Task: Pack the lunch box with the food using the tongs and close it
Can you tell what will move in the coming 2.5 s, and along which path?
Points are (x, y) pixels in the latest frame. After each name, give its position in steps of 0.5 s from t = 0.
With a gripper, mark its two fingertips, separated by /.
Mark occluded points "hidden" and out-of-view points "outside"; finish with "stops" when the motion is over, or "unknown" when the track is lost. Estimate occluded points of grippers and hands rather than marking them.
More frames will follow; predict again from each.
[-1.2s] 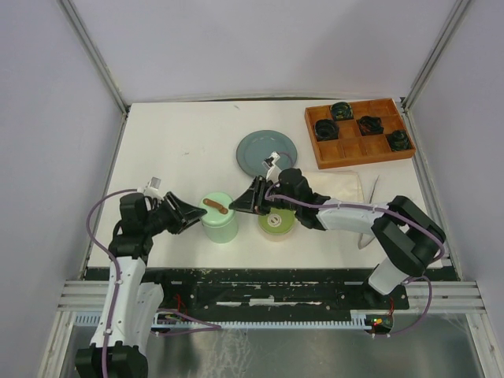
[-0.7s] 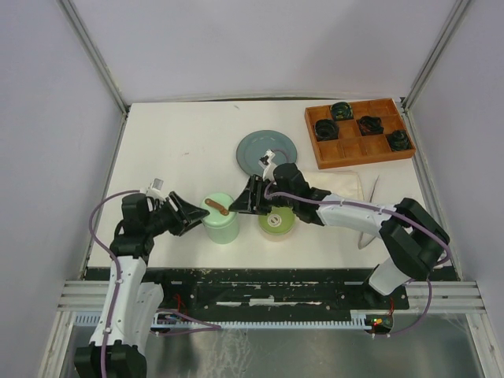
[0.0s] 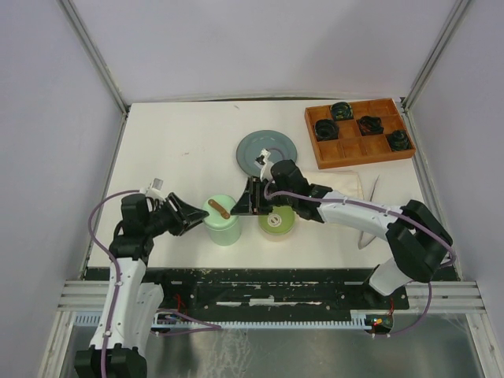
robot's left gripper: (202, 219)/(208, 213) (193, 210)/(203, 201) (199, 218)/(207, 210) (176, 199)/(194, 185) (140, 167)/(164, 150) (116, 154)/(142, 135)
robot's right gripper: (232, 212)/(240, 213) (235, 208)/(246, 207) (229, 221)/(237, 221) (257, 193)/(279, 188) (362, 158)/(393, 165) (374, 154)/(408, 158)

